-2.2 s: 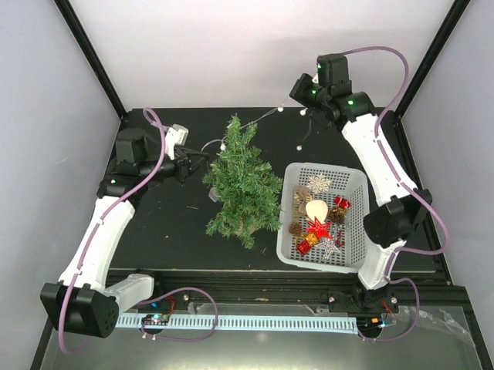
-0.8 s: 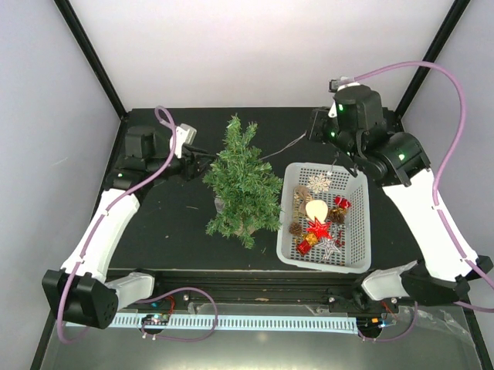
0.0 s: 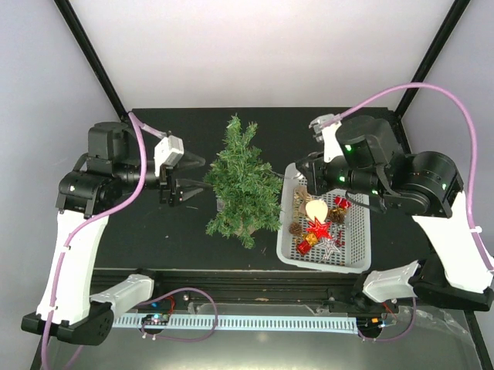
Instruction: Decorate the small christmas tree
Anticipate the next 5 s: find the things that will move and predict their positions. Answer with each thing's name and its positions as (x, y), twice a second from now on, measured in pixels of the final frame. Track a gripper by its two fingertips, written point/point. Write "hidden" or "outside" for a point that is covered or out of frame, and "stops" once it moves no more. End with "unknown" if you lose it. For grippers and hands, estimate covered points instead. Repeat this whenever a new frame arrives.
string of white ball lights: (266, 180) (262, 187) (259, 194) (257, 205) (254, 206) (253, 206) (249, 215) (237, 230) (228, 231) stops
robot's left gripper: (205, 162)/(209, 187) (225, 197)/(222, 223) (241, 220)/(237, 241) (245, 220)/(245, 238) (252, 217)/(253, 239) (257, 225)/(257, 226) (244, 236)/(244, 236) (224, 245)/(224, 245) (217, 241)/(217, 241) (201, 235)/(201, 235) (197, 234)/(197, 234)
robot's right gripper: (297, 166)/(297, 166) (277, 186)/(277, 186) (261, 201)/(261, 201) (250, 217)/(250, 217) (239, 214)/(239, 214) (234, 216)/(234, 216) (240, 213)/(240, 213) (246, 216)/(246, 216) (247, 216)/(247, 216) (258, 224)/(258, 224) (262, 224)/(266, 221)

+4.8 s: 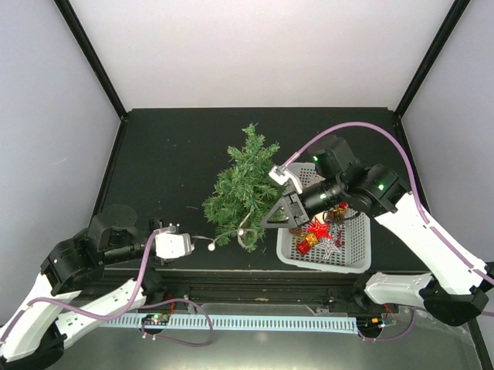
string of white ball lights: (228, 234) (227, 231) (224, 220) (206, 203) (206, 180) (218, 170) (231, 163) (242, 156) (247, 157) (249, 157) (251, 155)
robot's left gripper: (198, 235)/(198, 235) (192, 231)/(192, 231) (182, 218)/(182, 218) (176, 180)/(176, 180) (186, 141)/(186, 141) (215, 122)/(215, 122) (245, 113)/(245, 113) (264, 117)/(264, 117) (273, 119)/(273, 119) stops
robot's right gripper: (262, 225)/(265, 224) (269, 212)/(277, 206) (275, 194)/(287, 189) (287, 191)/(301, 185) (299, 183)/(316, 178) (303, 152)/(316, 156) (285, 129)/(295, 135) (279, 120)/(290, 124) (269, 129)/(279, 131) (269, 132)/(269, 132) (274, 131)/(274, 131)

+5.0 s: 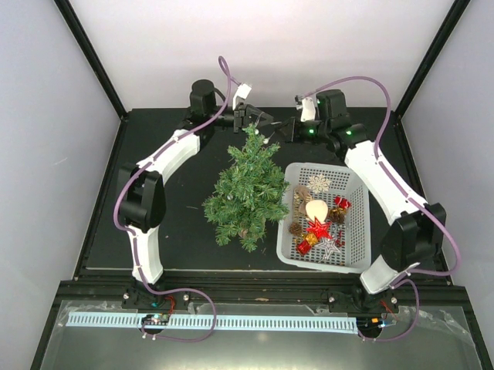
string of white ball lights: (252, 155) (257, 153) (260, 153) (260, 162) (260, 170) (262, 181) (254, 187) (247, 190) stops
robot's left gripper: (273, 119)/(273, 119) (272, 120)/(272, 120) (272, 118)/(272, 121) (262, 110)/(267, 117) (246, 113)/(253, 120) (240, 118)/(248, 124) (237, 123)/(246, 130) (236, 129)/(245, 136) (236, 132)/(245, 138) (234, 132)/(243, 138) (212, 124)/(223, 130)
robot's right gripper: (275, 130)/(275, 130) (285, 129)/(285, 129) (291, 129)/(291, 129) (301, 130)/(301, 130) (294, 155)/(294, 155) (292, 178)/(292, 178) (266, 187)/(266, 187) (252, 187)/(252, 187) (240, 191)/(248, 186) (245, 190)/(255, 183) (286, 204)/(300, 197)

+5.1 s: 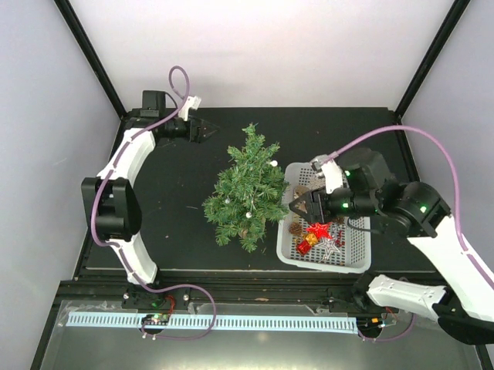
gold gift box ornament: (311, 239) (311, 239) (311, 239) (311, 239) (305, 236) (312, 233) (313, 175) (290, 157) (274, 162) (268, 166) (266, 167)
robot's left gripper: (209, 125)/(221, 131) (201, 138)/(216, 145) (201, 145)/(215, 152) (201, 146)/(215, 153) (202, 152)/(216, 158) stops
robot's right gripper: (289, 207)/(304, 202) (302, 208)/(316, 209) (303, 233)/(319, 235) (302, 237)/(317, 239) (309, 239)/(309, 239) (314, 238)/(314, 238) (321, 182)/(321, 182) (295, 160)/(295, 160) (282, 168)/(282, 168) (276, 174)/(276, 174) (272, 179)/(272, 179)

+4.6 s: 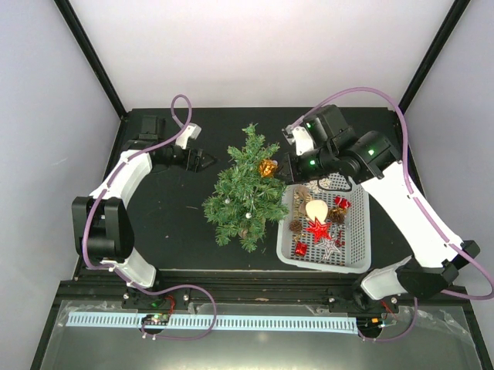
robot's right gripper: (275, 176)/(275, 176) (272, 179)/(272, 179) (274, 180)/(277, 180) (278, 172)/(279, 171) (267, 168)/(268, 168) (269, 176)/(269, 176) (273, 176)/(273, 176) (296, 191)/(303, 190) (299, 219)/(312, 219) (300, 241)/(313, 242) (296, 248)/(306, 248)

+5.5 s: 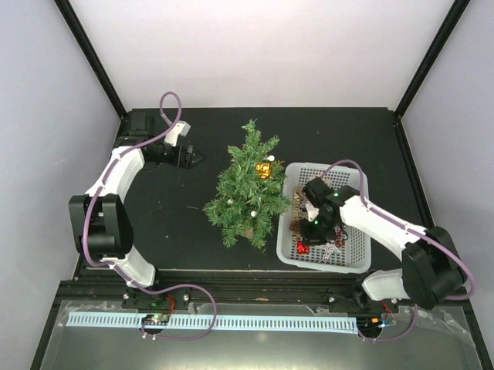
red gift box ornament: (303, 247) (314, 231) (324, 218) (308, 211) (256, 210) (217, 209) (209, 207) (208, 209) (211, 205) (215, 190) (224, 184)
robot's left gripper: (189, 153)/(205, 158) (167, 128)/(186, 140) (156, 145)/(177, 170) (168, 172)/(184, 205) (190, 181)/(192, 204) (201, 195)/(199, 207) (203, 197)/(198, 208) (202, 207)/(202, 208) (208, 205)/(208, 205) (210, 189)/(210, 190) (223, 185)/(223, 185)
robot's right gripper: (303, 245)/(305, 245) (314, 227)/(315, 227) (331, 220)/(331, 220) (328, 203)/(328, 203) (253, 212)/(253, 212) (224, 207)/(224, 207) (214, 207)/(214, 207) (214, 210)/(217, 208) (241, 201)/(251, 196) (276, 197)/(286, 194) (286, 200)/(297, 198)

